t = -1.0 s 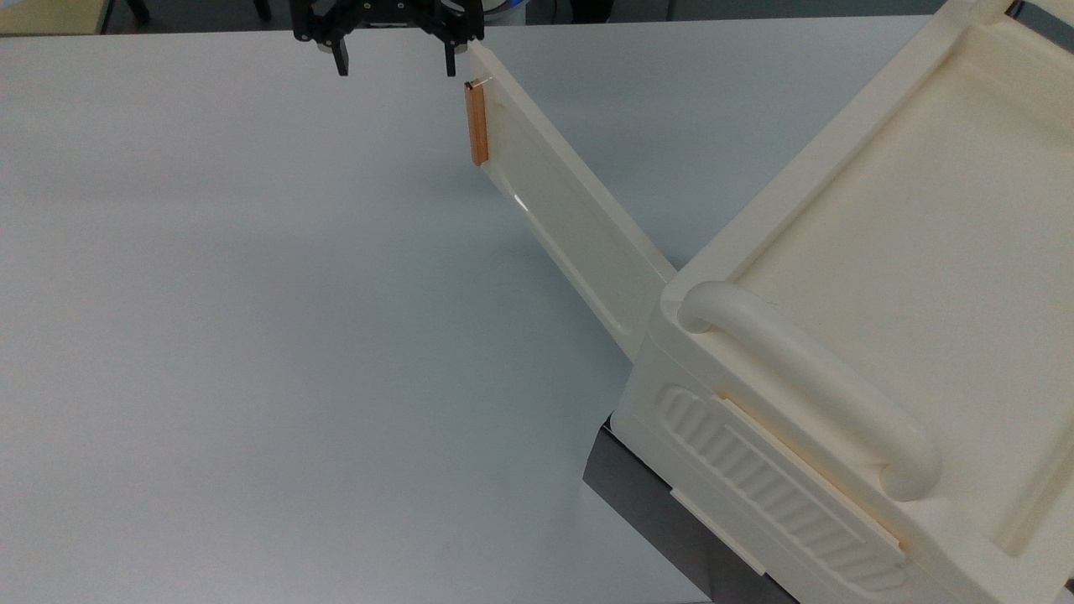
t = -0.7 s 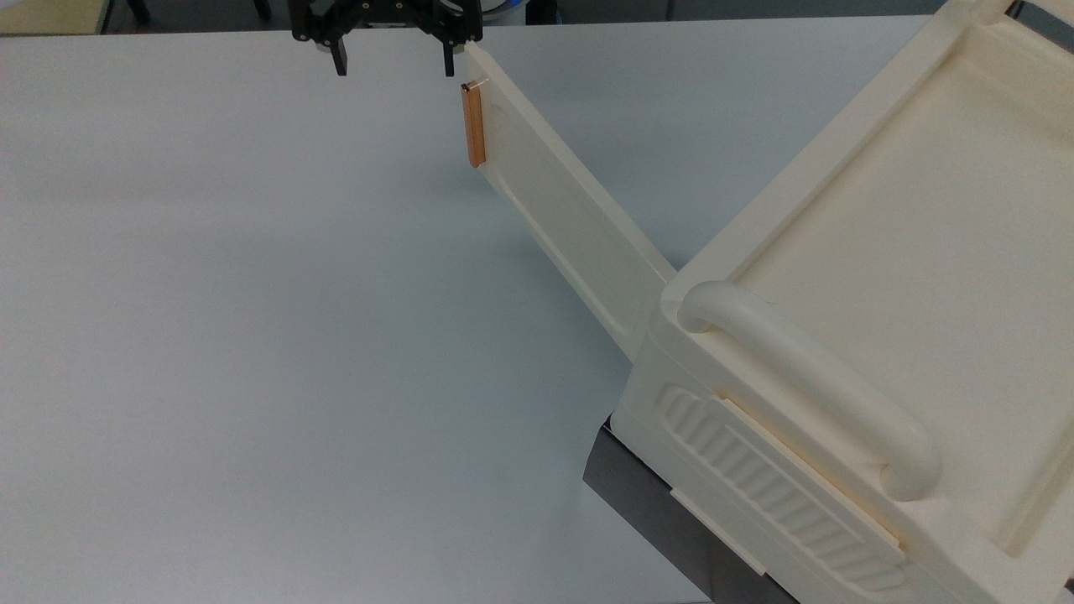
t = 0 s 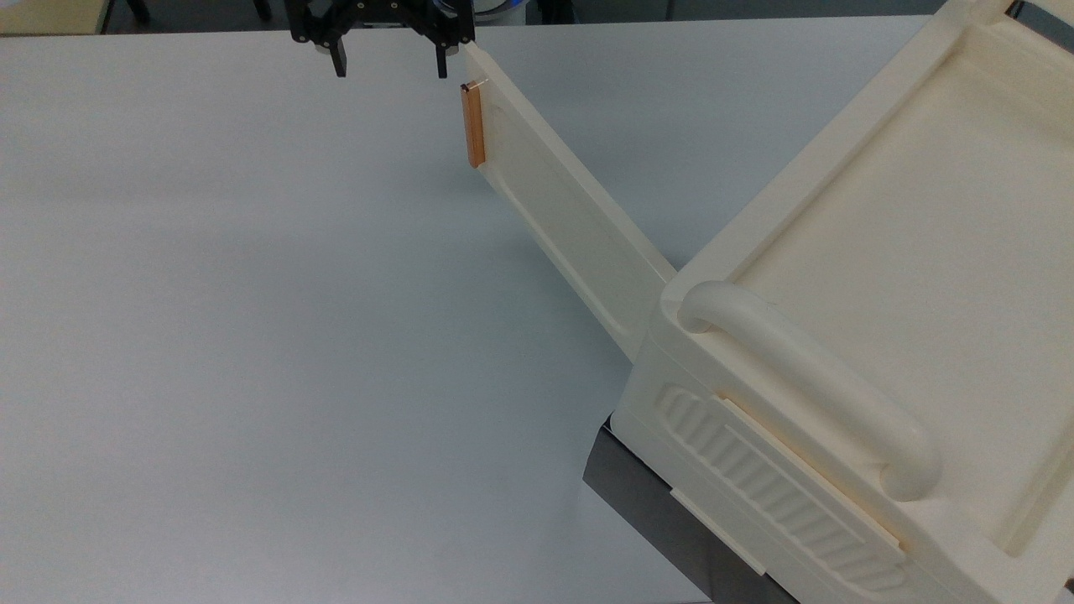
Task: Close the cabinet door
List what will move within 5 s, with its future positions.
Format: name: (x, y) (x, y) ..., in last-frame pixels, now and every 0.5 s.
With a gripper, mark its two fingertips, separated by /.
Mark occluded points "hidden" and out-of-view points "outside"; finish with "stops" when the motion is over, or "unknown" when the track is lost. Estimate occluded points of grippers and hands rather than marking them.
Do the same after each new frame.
cream cabinet door with orange handle: (566, 210) (566, 210) (566, 210) (567, 209) (597, 201) (713, 180) (749, 193) (771, 203) (774, 206) hidden hidden
gripper: (347, 70)/(442, 72) (378, 80)/(409, 80) (368, 98)/(369, 98) (409, 130)/(411, 130) (538, 114)/(539, 113) (631, 86)/(632, 86) (658, 107)/(659, 106) (767, 179)/(768, 179) (778, 204)/(778, 204) (730, 200)/(731, 199) (491, 156)/(492, 156)

